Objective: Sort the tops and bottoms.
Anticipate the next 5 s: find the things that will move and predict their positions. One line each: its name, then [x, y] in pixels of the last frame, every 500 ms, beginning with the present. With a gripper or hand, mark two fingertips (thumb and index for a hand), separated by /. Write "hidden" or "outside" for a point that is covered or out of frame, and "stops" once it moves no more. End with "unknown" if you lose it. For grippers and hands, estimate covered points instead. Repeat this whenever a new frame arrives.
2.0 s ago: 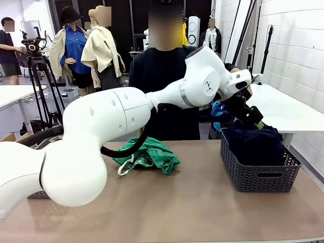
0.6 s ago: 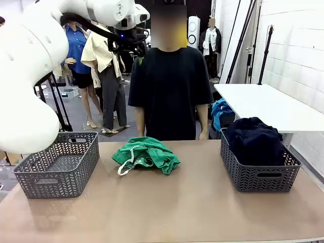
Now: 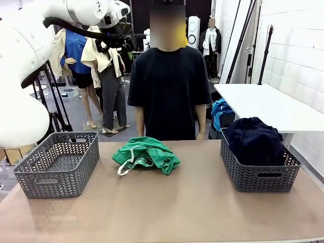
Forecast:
robot's left gripper: [130, 58]/[111, 59] [130, 64]/[110, 65] [125, 64]/[105, 64] [84, 88]/[63, 88] [87, 113]/[65, 115] [61, 112]/[37, 113] [59, 116]/[34, 117] stops
robot's right gripper: outside outside outside outside outside outside outside [280, 72]/[254, 79] [217, 107]/[197, 116] [199, 123]/[183, 133] [195, 122]/[180, 131]

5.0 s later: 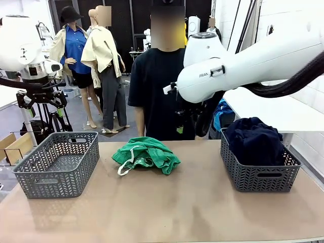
green shorts with white drawstring: [147, 155] [147, 155] [147, 155] [147, 155] [146, 156] [145, 156] [146, 154] [150, 140] [143, 103] [141, 93] [140, 85]
hand on the right: [195, 143]/[197, 149] [195, 143]/[197, 149] [195, 143]/[197, 149] [195, 143]/[197, 149] [195, 143]/[197, 149] [195, 143]/[197, 149] [195, 143]/[197, 149] [194, 143]/[197, 149] [194, 143]/[197, 149] [208, 99]/[212, 99] [227, 65]/[233, 64]
robot's right gripper: [195, 122]/[180, 131] [166, 131]/[155, 141] [159, 136]/[149, 146] [157, 145]/[148, 154] [158, 150]/[148, 157] [154, 152]/[148, 157] [151, 154]/[151, 154] [153, 126]/[152, 126] [148, 82]/[147, 83] [145, 60]/[145, 61] [144, 61]/[143, 61]

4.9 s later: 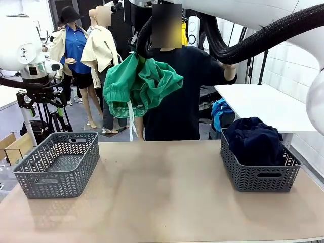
green shorts with white drawstring: [140, 85] [141, 85] [141, 85] [147, 81] [162, 71] [177, 60] [218, 56] [249, 83] [254, 112] [257, 124] [254, 130]
hand on the right: [220, 63]/[224, 59] [241, 82]/[249, 88] [239, 100]/[248, 110] [238, 101]/[247, 111] [237, 102]/[246, 112] [237, 103]/[244, 113] [236, 102]/[243, 113] [235, 102]/[242, 112] [232, 103]/[238, 114] [220, 122]/[225, 129] [200, 138]/[203, 144]
robot's right gripper: [144, 61]/[143, 61] [144, 61]/[144, 61] [144, 61]/[144, 61] [144, 61]/[144, 61] [144, 61]/[144, 61] [169, 39]/[168, 40] [225, 23]/[224, 24] [262, 58]/[261, 58] [261, 99]/[260, 100] [265, 120]/[264, 120] [258, 135]/[258, 135]

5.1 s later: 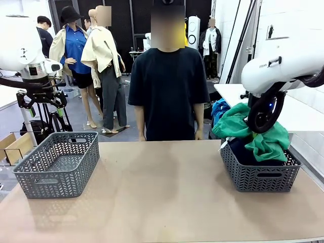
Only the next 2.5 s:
robot's right gripper: [256, 138]/[255, 138] [259, 139]/[256, 140] [271, 123]/[257, 126] [285, 98]/[262, 103] [293, 69]/[267, 75] [292, 75]/[267, 81]

